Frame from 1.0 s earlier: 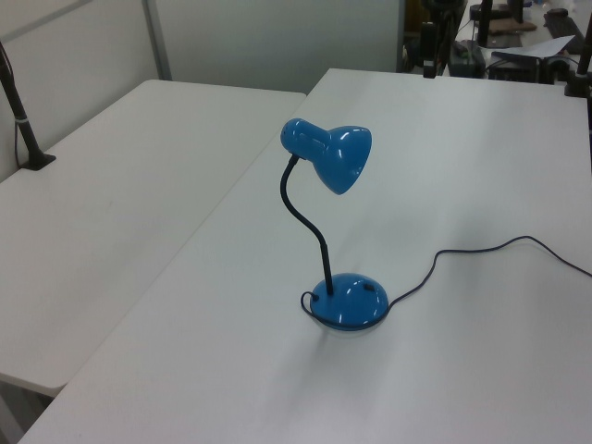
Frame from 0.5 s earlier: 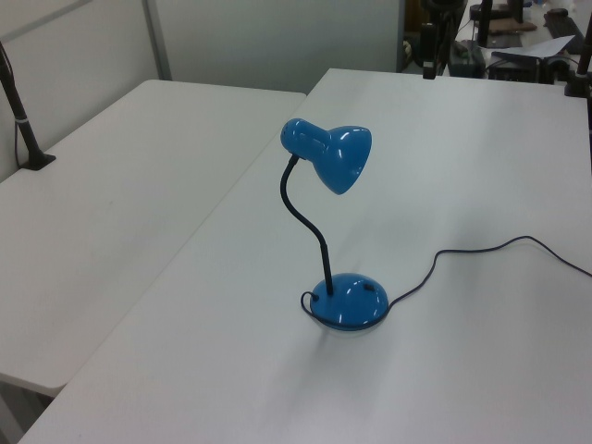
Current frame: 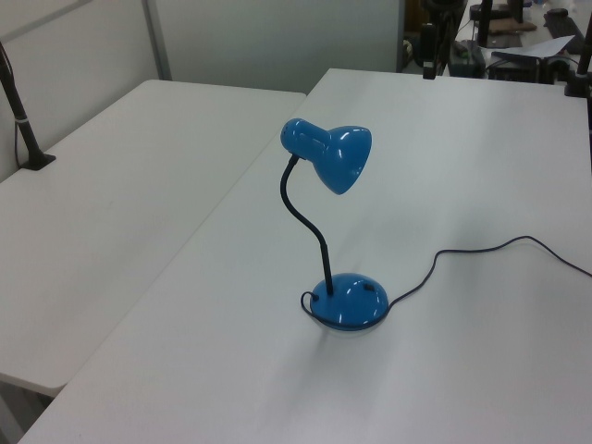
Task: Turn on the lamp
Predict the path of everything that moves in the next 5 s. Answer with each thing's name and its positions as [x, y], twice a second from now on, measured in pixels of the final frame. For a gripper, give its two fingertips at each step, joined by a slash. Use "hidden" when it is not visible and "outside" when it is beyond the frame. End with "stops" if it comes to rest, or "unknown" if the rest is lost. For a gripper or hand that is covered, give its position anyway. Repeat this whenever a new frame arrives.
gripper: [443, 61]/[430, 79] [439, 73]/[433, 81] [437, 85]/[437, 85] [432, 137]/[432, 138] [437, 199]/[437, 199] [405, 261]/[405, 261] [380, 284]/[380, 284] [368, 285]/[368, 285] [360, 288]/[360, 288] [383, 282]/[383, 282] [429, 215]/[429, 215]

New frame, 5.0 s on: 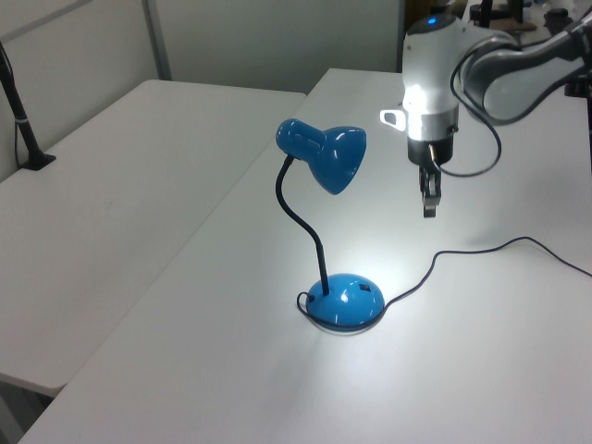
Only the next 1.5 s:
gripper: [429, 216]/[429, 217] [423, 134]/[423, 135] [430, 83]/[422, 97] [444, 59]/[432, 77]

